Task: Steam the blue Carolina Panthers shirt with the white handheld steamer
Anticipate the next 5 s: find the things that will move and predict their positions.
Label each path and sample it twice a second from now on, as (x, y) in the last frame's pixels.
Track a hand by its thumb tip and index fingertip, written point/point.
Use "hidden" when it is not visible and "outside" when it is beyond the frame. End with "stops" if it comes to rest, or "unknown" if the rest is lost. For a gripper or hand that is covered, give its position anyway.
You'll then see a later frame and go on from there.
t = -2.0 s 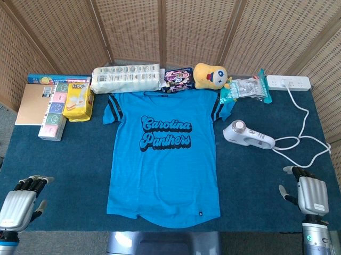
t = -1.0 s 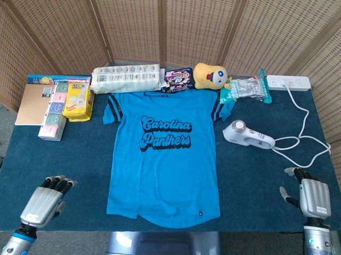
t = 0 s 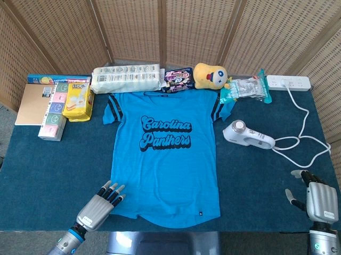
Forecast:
left robot hand: (114, 208)/(125, 196) (119, 208)/(129, 197) (125, 206)/(133, 198) (126, 202)/(130, 197) (128, 200)/(133, 194) (127, 198)/(132, 192) (127, 197)/(132, 190) stops
right robot hand: (287, 190)/(291, 173) (290, 190)/(295, 174) (293, 191)/(298, 175) (294, 190)/(299, 175) (294, 188)/(299, 174) (286, 178)/(290, 164) (270, 161)/(273, 141) (257, 149)/(259, 125) (253, 147)/(254, 122) (251, 146)/(253, 120) (253, 145)/(254, 117)

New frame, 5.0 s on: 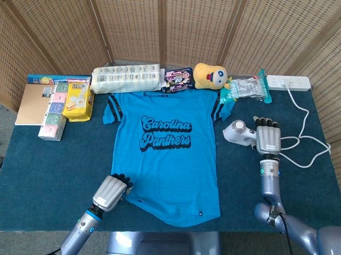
white handheld steamer: (248, 136) (248, 136) (247, 135) (247, 133) (245, 132) (239, 134) (232, 135) (218, 149) (207, 157) (196, 162) (191, 164)
right robot hand: (253, 145)/(254, 117) (254, 143)/(255, 116) (251, 141)/(251, 117) (250, 139)/(251, 120) (249, 138)/(250, 121) (242, 139)/(245, 120) (238, 141)/(240, 122) (223, 154)/(225, 134) (212, 160)/(213, 141) (201, 165)/(200, 146) (196, 168)/(194, 149)

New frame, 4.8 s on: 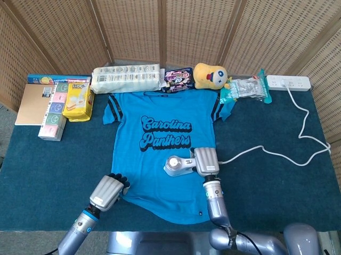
white handheld steamer: (188, 165) (195, 163) (203, 153) (205, 146) (197, 149) (189, 157) (193, 172) (202, 182) (196, 188) (189, 190) (194, 179)
right robot hand: (193, 169)/(191, 150) (201, 167)/(199, 148) (208, 157)/(208, 139) (210, 148)/(211, 131) (202, 152)/(201, 134) (195, 160)/(192, 142) (199, 175)/(196, 156) (209, 184)/(204, 165) (203, 191)/(198, 172) (196, 192)/(191, 173) (201, 181)/(197, 162)

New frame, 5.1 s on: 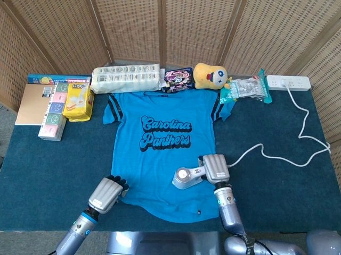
white handheld steamer: (196, 176) (182, 176) (183, 171) (189, 162) (195, 154) (193, 155) (187, 167) (190, 174) (201, 168) (218, 148) (234, 135)
right robot hand: (202, 177)/(199, 158) (188, 179)/(184, 160) (190, 172)/(186, 155) (195, 164)/(193, 146) (201, 156)/(200, 138) (199, 158)/(197, 140) (192, 170)/(188, 152) (196, 175)/(191, 157) (206, 169)/(204, 150) (223, 150)/(225, 132) (238, 138)/(243, 120)

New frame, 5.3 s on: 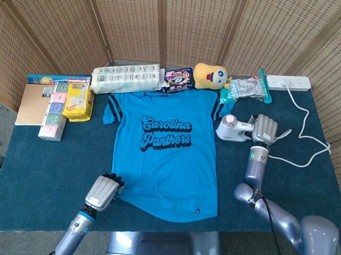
white handheld steamer: (242, 131) (246, 131) (245, 132) (245, 133) (246, 134) (247, 135) stops
left robot hand: (119, 193)/(124, 186) (117, 193)/(123, 185) (116, 192)/(121, 184) (116, 192)/(121, 184) (117, 192)/(122, 184) (117, 192)/(123, 184) (118, 192)/(123, 184) (118, 193)/(124, 185) (118, 193)/(124, 185) (119, 194)/(124, 186) (114, 203)/(124, 189)
right robot hand: (246, 134)/(252, 116) (250, 135)/(255, 117) (248, 136)/(254, 115) (249, 138)/(257, 106) (251, 140)/(256, 107) (251, 141)/(253, 109) (251, 142)/(253, 110) (254, 145)/(256, 112) (253, 145)/(255, 114) (251, 145)/(252, 119) (258, 152)/(260, 126)

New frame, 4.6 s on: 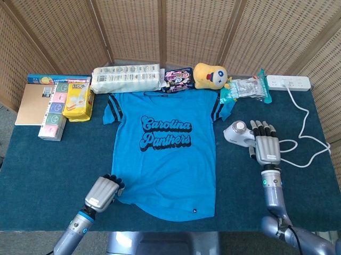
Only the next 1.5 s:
left robot hand: (119, 195)/(124, 188) (113, 204)/(124, 189) (105, 203)/(119, 178) (70, 196)/(76, 167)
right robot hand: (250, 146)/(252, 121) (260, 153)/(262, 127) (266, 161)/(269, 133) (270, 169)/(272, 145)

